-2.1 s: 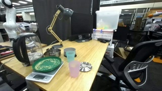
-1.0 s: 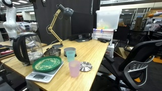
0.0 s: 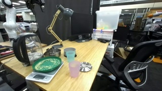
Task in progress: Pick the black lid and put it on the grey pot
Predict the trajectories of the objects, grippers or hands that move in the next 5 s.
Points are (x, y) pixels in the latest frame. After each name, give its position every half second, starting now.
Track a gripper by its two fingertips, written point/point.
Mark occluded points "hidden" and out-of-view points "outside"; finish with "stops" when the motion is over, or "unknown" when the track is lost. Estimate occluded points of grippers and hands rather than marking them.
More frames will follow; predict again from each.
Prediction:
black robot gripper: (34, 14)/(43, 12) (33, 26)/(42, 23) (32, 33)/(41, 30) (33, 33)/(41, 31) (36, 37)/(44, 35) (38, 41)/(46, 39) (41, 45)/(48, 42) (41, 47)/(48, 44) (42, 49)/(49, 46) (42, 50)/(49, 47) (44, 49)/(50, 46)

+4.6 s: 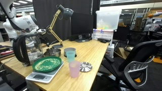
black lid: (49, 52) (49, 52) (49, 52) (49, 52) (49, 52) (49, 51) (50, 51) (50, 49) (51, 45) (52, 42) (53, 42)
black robot gripper: (42, 50)/(49, 47) (44, 49)/(50, 45) (44, 50)/(50, 46) (44, 50)/(49, 46) (43, 51)/(49, 47) (45, 51)/(50, 47) (46, 51)/(50, 48) (48, 48)/(50, 47) (49, 44)/(51, 43) (51, 41)/(53, 40) (52, 41)/(54, 40)

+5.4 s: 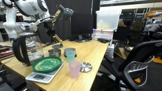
black lid: (52, 43) (53, 43) (59, 43) (63, 43) (66, 43) (67, 43) (67, 43) (68, 45) (69, 47) stops
black robot gripper: (51, 41)/(54, 41) (52, 41)/(54, 40) (59, 42)/(60, 41) (63, 41)/(64, 40) (66, 41)/(67, 40) (67, 41)/(67, 40) (67, 42)/(67, 41) (68, 44)/(69, 43) (69, 45)/(70, 44) stops

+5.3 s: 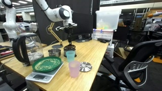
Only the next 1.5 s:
black robot gripper: (70, 46)/(70, 44) (70, 44)/(71, 43) (71, 43)/(71, 41) (71, 41)/(71, 39)

